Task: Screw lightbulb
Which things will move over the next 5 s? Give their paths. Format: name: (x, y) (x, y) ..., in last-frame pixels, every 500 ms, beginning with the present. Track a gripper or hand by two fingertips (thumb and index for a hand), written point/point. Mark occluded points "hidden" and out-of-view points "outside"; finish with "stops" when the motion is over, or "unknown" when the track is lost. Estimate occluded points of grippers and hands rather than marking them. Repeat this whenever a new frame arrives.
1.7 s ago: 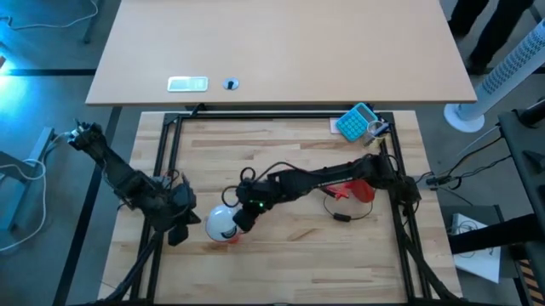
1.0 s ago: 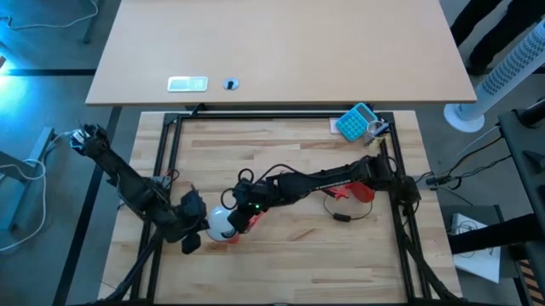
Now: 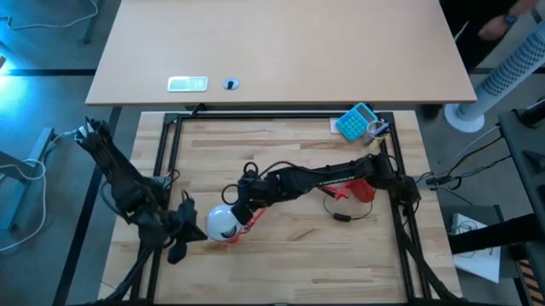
hand on the left: outside (432, 65)/(419, 71) (430, 65)/(418, 70) (430, 64)/(418, 69) (430, 64)/(418, 69) (429, 63)/(418, 70) (429, 63)/(418, 69) (457, 55)/(445, 61) (485, 31)/(473, 38) outside outside
hand on the right: (480, 31)/(481, 37) (470, 85)/(466, 91) (436, 113)/(430, 120) outside (427, 130)/(422, 137) (442, 113)/(436, 119) (462, 71)/(463, 82) (484, 32)/(480, 43) (485, 47)/(480, 57) (465, 65)/(462, 74) (462, 55)/(460, 63)
robot's left gripper: (207, 238)/(207, 238) (213, 233)/(213, 233) (211, 225)/(211, 225) (203, 228)/(203, 228) (208, 235)/(208, 235) (211, 225)/(211, 225) (203, 224)/(203, 224) (212, 239)/(212, 239) (212, 229)/(212, 229) (204, 225)/(204, 225) (211, 230)/(211, 230)
robot's right gripper: (245, 200)/(245, 200) (237, 202)/(237, 202) (236, 211)/(236, 211) (240, 218)/(240, 218) (232, 202)/(232, 202) (234, 211)/(234, 211) (241, 217)/(241, 217) (232, 202)/(232, 202) (234, 214)/(234, 214) (235, 217)/(235, 217) (232, 198)/(232, 198)

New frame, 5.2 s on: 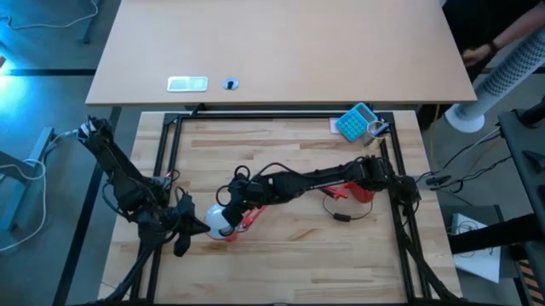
hand on the left: outside (493, 28)/(485, 32) (482, 16)/(474, 19) outside outside outside outside outside outside outside outside
hand on the right: (463, 56)/(462, 64) (483, 68)/(486, 75) (488, 87)/(486, 96) (468, 90)/(467, 99) outside outside outside outside outside outside outside
robot's left gripper: (211, 229)/(211, 229) (204, 215)/(204, 215) (202, 224)/(202, 224) (207, 228)/(207, 228) (203, 218)/(203, 218) (199, 223)/(199, 223) (204, 228)/(204, 228) (204, 214)/(204, 214) (198, 223)/(198, 223) (205, 223)/(205, 223) (201, 212)/(201, 212)
robot's right gripper: (231, 202)/(231, 202) (233, 216)/(233, 216) (235, 203)/(235, 203) (230, 204)/(230, 204) (232, 217)/(232, 217) (233, 212)/(233, 212) (232, 207)/(232, 207) (231, 220)/(231, 220) (234, 212)/(234, 212) (230, 203)/(230, 203) (230, 216)/(230, 216)

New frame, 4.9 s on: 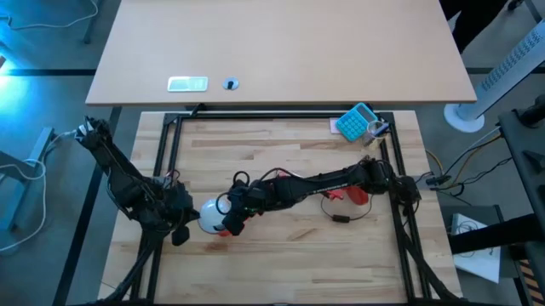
robot's left gripper: (203, 215)/(203, 215) (196, 220)/(196, 220) (202, 224)/(202, 224) (201, 208)/(201, 208) (197, 213)/(197, 213) (200, 207)/(200, 207) (200, 197)/(200, 197) (197, 213)/(197, 213) (196, 217)/(196, 217) (192, 224)/(192, 224) (191, 227)/(191, 227)
robot's right gripper: (231, 212)/(231, 212) (230, 213)/(230, 213) (229, 202)/(229, 202) (229, 217)/(229, 217) (231, 197)/(231, 197) (226, 193)/(226, 193) (228, 205)/(228, 205) (230, 228)/(230, 228) (229, 237)/(229, 237) (257, 221)/(257, 215) (255, 215)/(250, 198)

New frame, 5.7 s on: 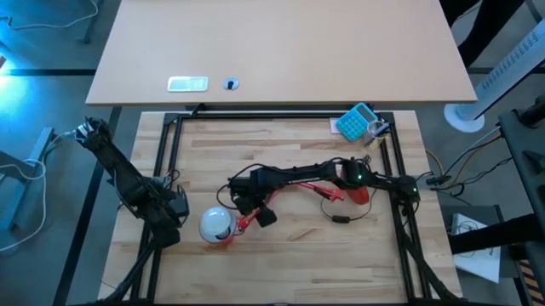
white lightbulb: (217, 225) (219, 187) (221, 149) (225, 109) (230, 70) (227, 48) (221, 50) (215, 50) stops
red desk lamp: (285, 204) (279, 187) (272, 169) (259, 148) (240, 125) (234, 116) stops
robot's left gripper: (181, 226)/(181, 226) (180, 224)/(180, 224) (182, 211)/(182, 211) (178, 190)/(178, 190) (175, 186)/(175, 186) (174, 186)/(174, 186) (174, 186)/(174, 186) (174, 186)/(174, 186) (179, 176)/(179, 176) (179, 169)/(179, 169) (169, 153)/(169, 153)
robot's right gripper: (257, 218)/(250, 204) (253, 215)/(249, 208) (244, 191)/(241, 184) (232, 135)/(231, 126) (212, 113)/(213, 105) (206, 104)/(206, 96) (207, 113)/(207, 103) (209, 119)/(210, 101) (221, 122)/(224, 104) (207, 123)/(217, 108) (205, 117)/(215, 104)

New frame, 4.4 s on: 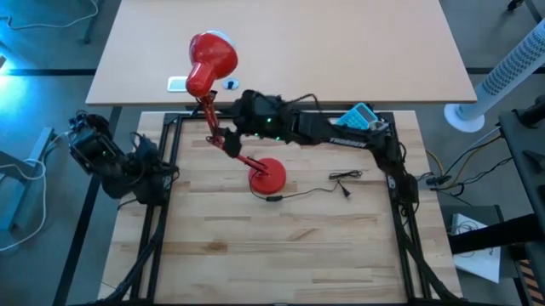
white lightbulb: (215, 50) (215, 50) (214, 51) (213, 52) (212, 67) (211, 92) (209, 116) (211, 130) (215, 138) (217, 152) (211, 167)
red desk lamp: (232, 117) (232, 117) (231, 117) (230, 117) (236, 119) (247, 121) (262, 129) (278, 139) (285, 149) (288, 160) (284, 167)
robot's left gripper: (179, 169)/(179, 169) (172, 158)/(172, 158) (166, 144)/(166, 144) (166, 134)/(166, 134) (165, 130)/(165, 130) (165, 131)/(165, 131) (171, 146)/(171, 146) (184, 187)/(185, 189) (206, 201)/(207, 206) (210, 198)/(213, 207) (212, 187)/(217, 200)
robot's right gripper: (212, 126)/(220, 110) (206, 117)/(216, 104) (202, 120)/(208, 109) (205, 113)/(205, 112) (210, 115)/(210, 113) (226, 116)/(226, 115) (232, 139)/(232, 138) (248, 146)/(248, 145) (250, 149)/(250, 149) (252, 163)/(252, 162) (247, 172)/(247, 171)

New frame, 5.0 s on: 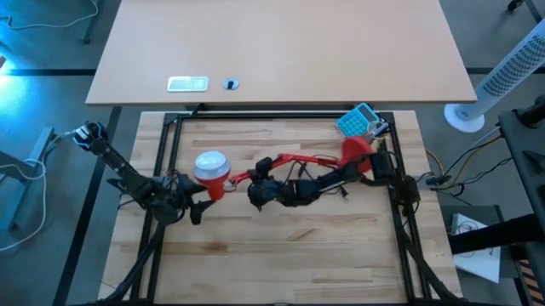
white lightbulb: (211, 167) (214, 173) (214, 169) (210, 173) (212, 174) (216, 179) (220, 185) (223, 188) (226, 179) (228, 169) (228, 169)
red desk lamp: (284, 167) (284, 169) (284, 167) (283, 168) (283, 168) (286, 167) (288, 167) (290, 167) (292, 162) (294, 158) (294, 158)
robot's left gripper: (212, 187)/(217, 200) (217, 192)/(221, 205) (217, 182)/(223, 194) (219, 182)/(224, 195) (219, 181)/(224, 192) (222, 183)/(228, 195) (223, 188)/(228, 201) (221, 193)/(224, 208) (216, 194)/(220, 209) (197, 189)/(200, 204) (197, 168)/(197, 169)
robot's right gripper: (247, 172)/(247, 171) (249, 174)/(249, 173) (248, 172)/(248, 171) (246, 174)/(246, 174) (243, 188)/(243, 180) (246, 210)/(251, 195) (256, 183)/(262, 171) (251, 190)/(257, 178) (252, 191)/(258, 177) (257, 185)/(261, 174) (253, 172)/(253, 171)

